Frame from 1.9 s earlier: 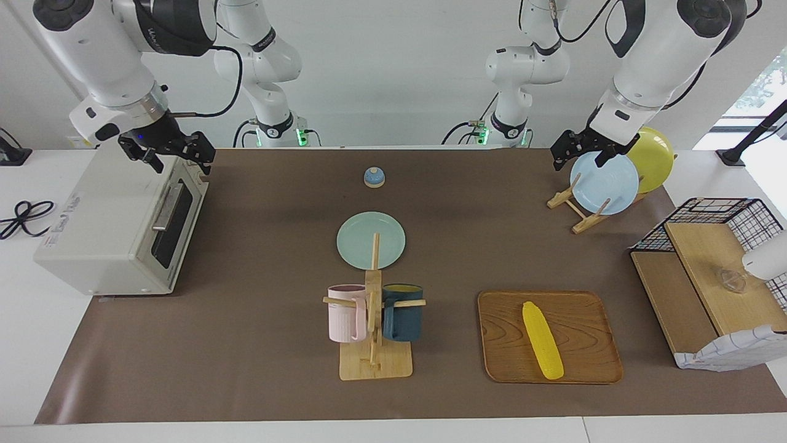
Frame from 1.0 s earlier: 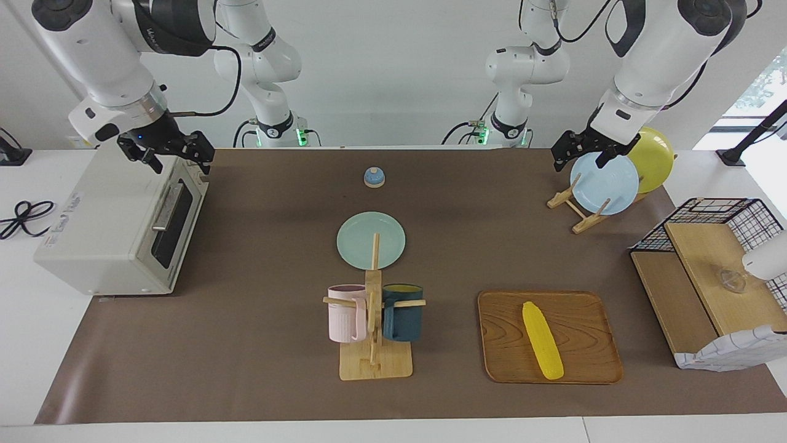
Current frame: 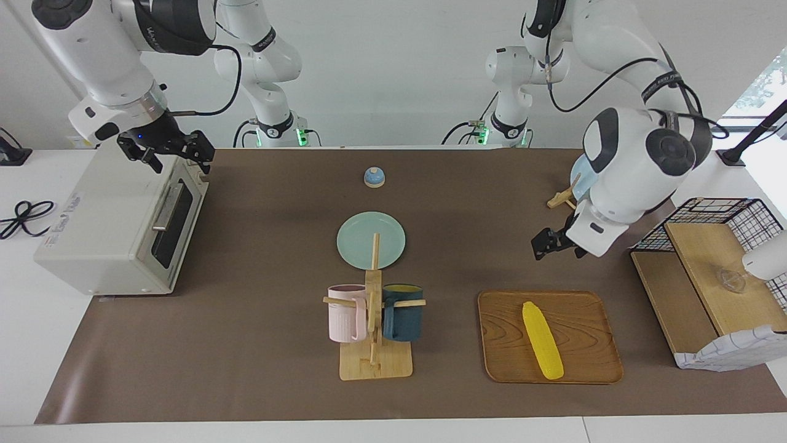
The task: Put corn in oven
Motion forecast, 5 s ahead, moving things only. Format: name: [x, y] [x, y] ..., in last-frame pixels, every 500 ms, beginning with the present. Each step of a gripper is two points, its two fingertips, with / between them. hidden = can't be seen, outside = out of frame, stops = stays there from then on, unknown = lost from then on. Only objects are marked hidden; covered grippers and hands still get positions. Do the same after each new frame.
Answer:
yellow corn cob: [542, 340] [542, 340] [542, 340] [542, 340] [541, 341] [524, 261] [446, 223] [390, 213] [374, 233] stops
toaster oven glass door: [175, 224] [175, 224] [175, 224] [175, 224] [175, 224] [175, 224] [176, 225] [187, 229] [205, 237] [211, 240] [215, 242]
robot's left gripper: [528, 291]/[564, 290] [526, 321]/[563, 324] [523, 329]/[560, 332] [525, 332]/[558, 334] [531, 331]/[553, 333] [511, 251]/[533, 251] [417, 198]/[437, 197] [368, 206]/[386, 205] [360, 226]/[378, 225] [360, 229]/[379, 228] [378, 227]/[411, 224]
robot's right gripper: [160, 169]/[204, 170] [160, 169]/[204, 170] [160, 171]/[204, 172] [180, 197]/[189, 197] [170, 203]/[170, 203] [168, 204]/[169, 204] [171, 205]/[172, 205] [209, 218]/[210, 218] [241, 244]/[241, 244] [252, 255]/[252, 255] [273, 254]/[277, 254]

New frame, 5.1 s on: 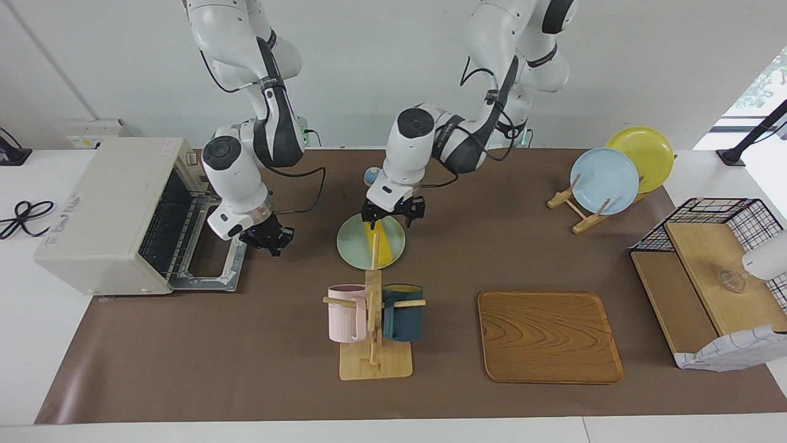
yellow corn cob: [378, 237] [378, 237] [378, 237] [378, 237] [369, 234] [342, 226] [252, 223] [201, 218] [179, 222] [170, 223] [171, 223]
pale green plate: [371, 240] [371, 240] [371, 240] [371, 240] [367, 238] [351, 231] [257, 224] [206, 215] [185, 220] [174, 222] [171, 223]
robot's left gripper: [397, 223]/[431, 220] [490, 194]/[527, 192] [531, 168]/[568, 165] [538, 154]/[576, 151] [541, 156]/[580, 153] [541, 158]/[581, 155] [541, 157]/[581, 155] [541, 155]/[580, 154] [547, 158]/[588, 155] stops
robot's right gripper: [271, 253]/[280, 253] [320, 235]/[345, 235] [400, 226]/[422, 228] [399, 233]/[414, 234] [394, 233]/[406, 234] [384, 230]/[385, 230] [295, 224]/[297, 224] [244, 217]/[245, 217] [214, 219]/[215, 219] [208, 223]/[209, 223] [203, 222]/[204, 222]

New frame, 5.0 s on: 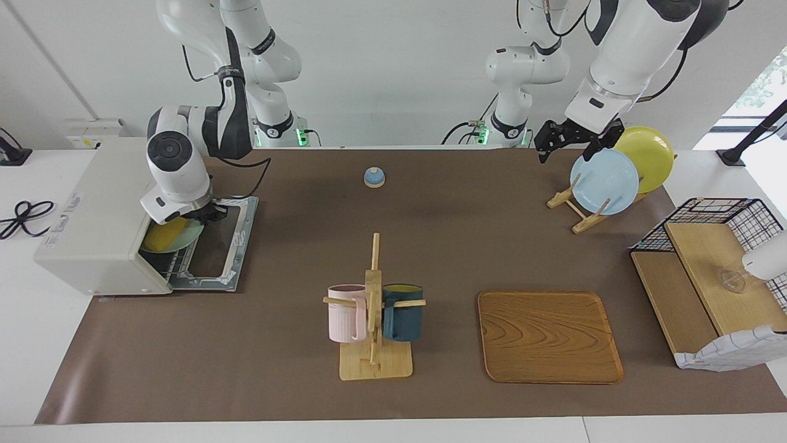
toaster oven glass door: [215, 242] [215, 242] [215, 242] [215, 242] [215, 242] [215, 242] [215, 242] [207, 238] [180, 226] stops
robot's right gripper: [203, 222]/[204, 222] [198, 222]/[207, 223] [204, 225]/[220, 225] [249, 241]/[250, 241] [271, 253]/[271, 253] [262, 250]/[262, 250] [249, 247]/[249, 247] [241, 238]/[241, 238] [173, 206]/[174, 206] [165, 198]/[165, 198] [165, 175]/[180, 176]

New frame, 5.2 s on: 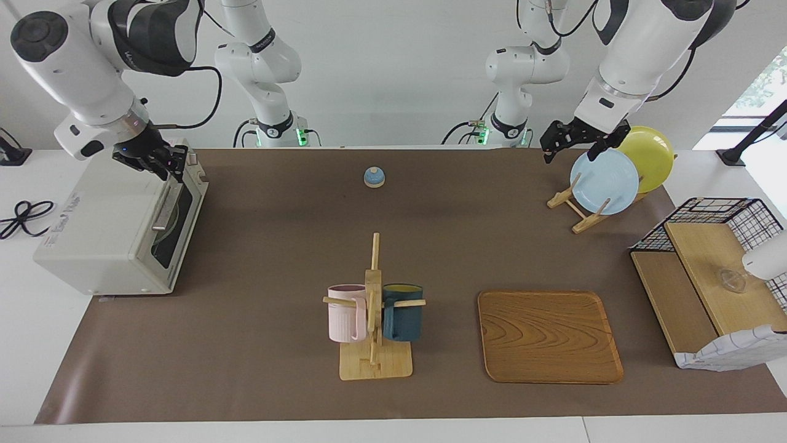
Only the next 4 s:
robot's right gripper: [162, 173]/[189, 173] [153, 166]/[197, 166] [162, 165]/[205, 162] [154, 165]/[198, 164] stops

